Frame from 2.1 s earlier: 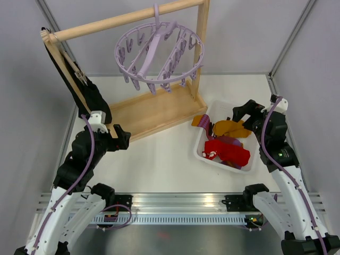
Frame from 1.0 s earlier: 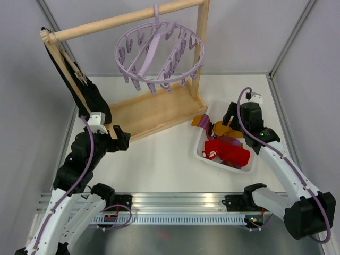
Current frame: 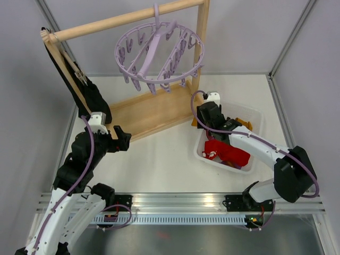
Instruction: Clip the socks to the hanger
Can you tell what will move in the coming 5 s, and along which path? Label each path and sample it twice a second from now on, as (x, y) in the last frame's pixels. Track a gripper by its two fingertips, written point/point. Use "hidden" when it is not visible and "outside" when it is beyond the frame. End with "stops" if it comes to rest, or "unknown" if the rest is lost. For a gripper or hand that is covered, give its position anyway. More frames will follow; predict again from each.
robot's left gripper: (112, 134)/(130, 134) (112, 134)/(130, 134) (113, 134)/(130, 134) (113, 134)/(131, 134) (133, 132)/(147, 133) (181, 137)/(194, 138) (196, 126)/(206, 124) (200, 126)/(207, 123) (201, 121)/(206, 118) (205, 119)/(206, 119) (203, 120)/(203, 120)
robot's right gripper: (200, 120)/(211, 119) (201, 120)/(207, 120) (200, 120)/(207, 120) (203, 119)/(203, 119) (207, 113)/(207, 113) (208, 113)/(208, 113) (209, 115)/(209, 115) (208, 116)/(208, 116) (208, 117)/(208, 117) (209, 120)/(209, 120) (208, 121)/(220, 121)

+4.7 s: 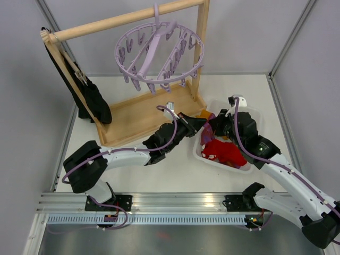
purple sock with orange cuff: (207, 128) (194, 129) (177, 136) (157, 138) (159, 140) (161, 142) (164, 139) (169, 132) (174, 124) (176, 119) (178, 119)
robot's left gripper: (206, 119)/(206, 119) (200, 116)/(200, 116) (170, 119)/(170, 119) (161, 127)/(161, 127) (160, 128)/(160, 128) (160, 128)/(160, 128) (164, 127)/(164, 127) (171, 114)/(171, 114) (177, 111)/(177, 111) (181, 109)/(181, 109) (181, 106)/(181, 106)
robot's right gripper: (210, 121)/(210, 121) (210, 111)/(223, 111) (195, 99)/(208, 96) (179, 92)/(191, 85) (175, 86)/(186, 78) (175, 83)/(183, 78) (174, 84)/(178, 81) (175, 85)/(179, 83) (177, 83)/(181, 81) (178, 83)/(182, 81) (180, 82)/(185, 81)

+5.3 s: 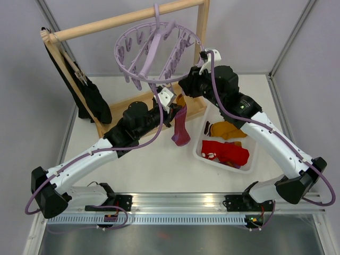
purple sock with orange cuff: (181, 122) (175, 118) (166, 114) (166, 113) (171, 121) (181, 126) (180, 123) (180, 119) (181, 118) (182, 115) (188, 108)
robot's left gripper: (181, 106)/(181, 106) (179, 108)/(179, 108) (166, 96)/(166, 96) (164, 91)/(164, 91) (170, 111)/(170, 111) (182, 111)/(182, 111) (183, 107)/(183, 107) (182, 105)/(182, 105) (182, 101)/(182, 101) stops
robot's right gripper: (181, 82)/(185, 81) (179, 83)/(184, 82) (181, 82)/(185, 82) (182, 82)/(186, 81) (182, 82)/(186, 81) (180, 82)/(184, 82) (180, 82)/(184, 82) (180, 82)/(184, 82) (181, 82)/(185, 82) (181, 82)/(185, 82) (179, 83)/(194, 82)

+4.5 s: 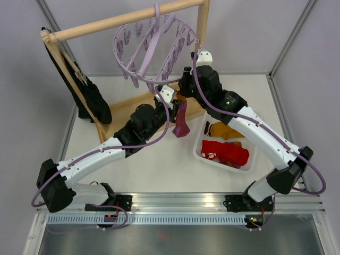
purple sock with orange cuff: (181, 116) (188, 108) (194, 101) (200, 89) (200, 87) (185, 96) (182, 95) stops
round lilac clip hanger: (156, 50) (156, 50) (156, 49) (160, 44) (161, 43) stops
wooden rack: (135, 81) (135, 81) (136, 80) (139, 75) stops
robot's left gripper: (182, 100)/(182, 100) (182, 101)/(182, 101) (176, 99)/(185, 104) (160, 96)/(172, 100) (152, 92)/(166, 96) (154, 88)/(168, 92) (157, 90)/(170, 95) (152, 97)/(165, 102) (153, 101)/(166, 105) stops
robot's right gripper: (181, 82)/(185, 82) (179, 83)/(193, 82) (180, 82)/(197, 81) (195, 65)/(211, 67) (192, 66)/(209, 67) (195, 70)/(213, 70) (217, 103)/(231, 106) (218, 117)/(227, 120) (207, 126)/(214, 127) (207, 127)/(213, 128) (208, 128)/(212, 129)

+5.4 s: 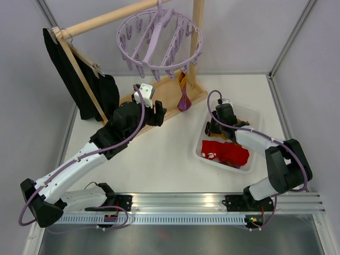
mustard sock with striped cuff: (225, 130) (222, 128) (219, 120) (214, 115) (215, 114) (215, 113) (213, 112) (209, 112) (192, 113) (161, 124) (147, 133)
mustard sock with striped cuff: (236, 126) (233, 129) (220, 132) (216, 131) stops
robot's left gripper: (153, 105)/(166, 109) (166, 112)/(177, 118) (188, 110)/(198, 117) (198, 108)/(208, 115) (208, 101)/(218, 109) (211, 101)/(219, 108) (216, 102)/(217, 103) (214, 102)/(214, 102) (190, 98)/(190, 98) (157, 112)/(157, 112) (144, 120)/(144, 120)
robot's right gripper: (209, 128)/(210, 128) (211, 121)/(211, 121) (216, 108)/(216, 108) (218, 102)/(218, 102) (218, 102)/(218, 102) (219, 100)/(219, 100) (219, 100)/(219, 100) (218, 91)/(231, 93) (218, 80)/(234, 83) (185, 85)/(200, 83) (169, 83)/(182, 80)

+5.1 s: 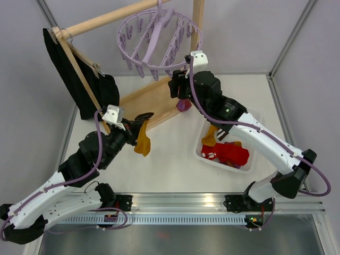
purple sock with orange cuff: (183, 94) hidden hidden hidden hidden (183, 94) (184, 93) (186, 93) (190, 92) (194, 89) (195, 88)
mustard sock with striped cuff: (143, 135) (140, 138) (137, 141) (137, 139) (137, 138) (138, 138) (139, 138) (145, 136) (150, 134) (153, 131) (155, 127)
robot's left gripper: (143, 120)/(143, 120) (138, 126)/(138, 126) (136, 126)/(136, 126) (136, 124)/(136, 124) (137, 123)/(137, 123) (137, 123)/(137, 123) (138, 123)/(138, 123) (147, 120)/(147, 120) (153, 119)/(153, 119) (157, 114)/(157, 114) (157, 110)/(157, 110)
robot's right gripper: (169, 82)/(182, 80) (160, 86)/(172, 83) (163, 77)/(175, 76) (164, 75)/(176, 74) (166, 72)/(178, 71) (166, 72)/(178, 71) (170, 71)/(174, 71) (170, 73)/(176, 72) (189, 62)/(196, 62) (191, 55)/(199, 55) (190, 69)/(201, 67)

